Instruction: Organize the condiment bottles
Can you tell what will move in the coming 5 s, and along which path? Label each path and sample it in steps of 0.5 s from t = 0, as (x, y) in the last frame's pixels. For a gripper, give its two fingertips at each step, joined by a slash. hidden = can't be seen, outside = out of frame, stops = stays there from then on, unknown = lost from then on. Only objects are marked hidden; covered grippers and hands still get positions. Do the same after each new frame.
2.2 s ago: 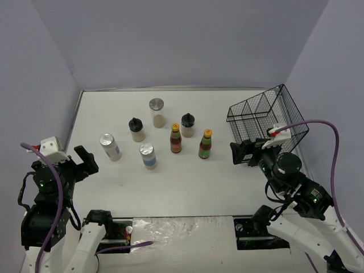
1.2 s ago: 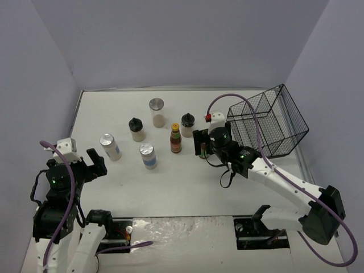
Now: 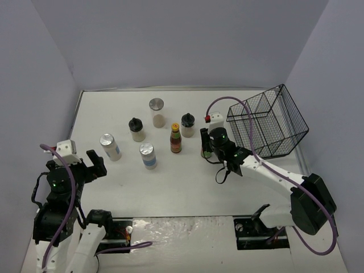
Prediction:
yellow-capped sauce bottle, green label: (208, 143) (235, 94) (276, 93) (283, 91) (275, 106) (272, 110) (272, 110) (272, 110) hidden (272, 110) (272, 110)
robot's left gripper: (78, 165)/(102, 158) (74, 164)/(98, 157) (77, 166)/(101, 158) (80, 167)/(103, 160) (83, 170)/(105, 162) (85, 171)/(107, 163) (87, 171)/(108, 164) (87, 170)/(108, 163) (88, 165)/(110, 159) stops
robot's right gripper: (203, 139)/(210, 137) (234, 85)/(243, 85) (276, 79)/(284, 81) (287, 74)/(294, 76) (275, 93)/(282, 95) (273, 96)/(279, 98) (271, 95)/(281, 98) (267, 84)/(287, 89) (202, 119)/(221, 111) (171, 141)/(185, 130) (166, 139)/(176, 131)

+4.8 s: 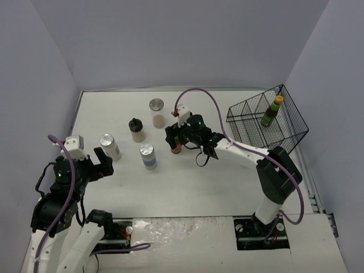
yellow-capped sauce bottle, red label: (176, 138) (175, 138) (194, 133) (262, 106) (294, 104) (287, 116) (281, 123) (277, 123) stops
robot's left gripper: (89, 164)/(111, 159) (90, 164)/(112, 159) (91, 163)/(113, 158) (92, 160)/(114, 155) (95, 158)/(117, 153) (96, 159)/(118, 155) (98, 161)/(120, 157) (98, 160)/(120, 156) (99, 159)/(120, 155) (101, 162)/(123, 159) (101, 163)/(122, 160)
robot's right gripper: (165, 140)/(178, 130) (167, 135)/(172, 131) (185, 126)/(191, 122) (261, 93)/(270, 95) (297, 88)/(305, 91) (288, 104)/(295, 107) (281, 114)/(288, 117) (275, 107)/(291, 116) (241, 93)/(262, 94) (164, 148)/(178, 134) (140, 158)/(151, 142)

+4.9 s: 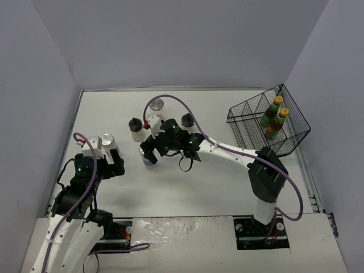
silver-lidded jar with blue label: (148, 156) (148, 156) (181, 126) (242, 104) (260, 101) (258, 107) (255, 111) stops
silver-lidded jar with blue label: (111, 147) (111, 147) (111, 147) (111, 147) (111, 147) (111, 147) (111, 147) (111, 147) (111, 147) (111, 147) (151, 146)
robot's left gripper: (102, 164)/(123, 161) (101, 163)/(122, 160) (101, 163)/(122, 160) (101, 163)/(122, 160) (102, 163)/(123, 161) (104, 163)/(125, 161) (104, 163)/(125, 161) (104, 163)/(125, 161) (99, 145)/(120, 138) (101, 144)/(118, 138) (135, 142)/(146, 141)
robot's right gripper: (144, 157)/(156, 142) (139, 159)/(148, 147) (152, 150)/(159, 142) (237, 91)/(250, 93) (261, 92)/(273, 96) (256, 97)/(266, 100) (251, 100)/(261, 104) (245, 97)/(263, 103) (237, 90)/(256, 94) (230, 107)/(249, 107) (230, 110)/(248, 109)

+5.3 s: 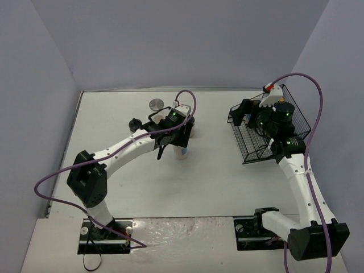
silver-lidded jar with blue label: (181, 146) (184, 147) (184, 147) (184, 147) (184, 147) (221, 117) (257, 112) (264, 117) (261, 122) stops
robot's left gripper: (176, 138)/(186, 141) (175, 138)/(193, 145) (126, 134)/(148, 134) (100, 154)/(122, 151) (101, 157)/(123, 155) (101, 156)/(123, 154) (100, 156)/(122, 154) (100, 156)/(122, 154) (99, 155)/(121, 153) (111, 145)/(133, 144) (141, 108)/(160, 107)
robot's right gripper: (231, 112)/(249, 111) (219, 123)/(238, 118) (191, 138)/(207, 128) (174, 151)/(188, 139) (178, 146)/(186, 140) (218, 111)/(230, 109) (263, 104)/(275, 109) (261, 113)/(272, 117) (255, 112)/(268, 118) (254, 103)/(272, 112) (256, 101)/(277, 107)

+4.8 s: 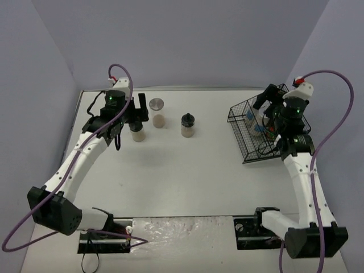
clear jar with silver lid: (158, 113) (158, 113) (158, 113) (167, 138) (178, 158) (176, 156) (176, 156) (176, 156) (175, 157) (184, 156) (231, 125)
robot's left gripper: (127, 114)/(148, 112) (148, 106)/(166, 107) (155, 107)/(167, 108) (165, 130)/(176, 134) (171, 148)/(187, 157) (149, 133)/(169, 140) (106, 153)/(127, 153) (102, 157)/(123, 156) stops
robot's right gripper: (258, 96)/(279, 104) (247, 114)/(267, 118) (245, 116)/(265, 119) (240, 117)/(260, 119) (222, 122)/(241, 121) (210, 125)/(228, 121) (174, 149)/(189, 137) (165, 161)/(179, 147) (167, 162)/(176, 152) (174, 158)/(184, 150) (220, 118)/(235, 118)

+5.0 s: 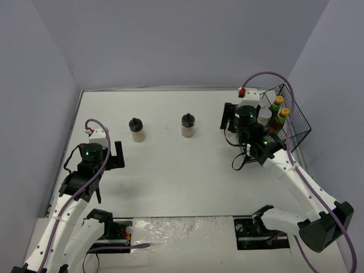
clear jar with silver lid: (234, 123) (275, 127) (271, 130) (268, 133) stops
black-capped shaker bottle: (188, 125) (188, 125) (188, 125) (188, 125) (188, 125) (188, 125) (188, 125) (188, 125) (188, 125) (207, 111) (236, 113)
robot's right gripper: (225, 117)/(239, 118) (272, 115)/(286, 122) (268, 121)/(281, 128) (265, 126)/(277, 133) (261, 123)/(277, 132) (254, 100)/(276, 106) (197, 116)/(213, 107) (180, 124)/(192, 114) (180, 125)/(187, 118) (193, 115)/(203, 110) (236, 102)/(248, 104)

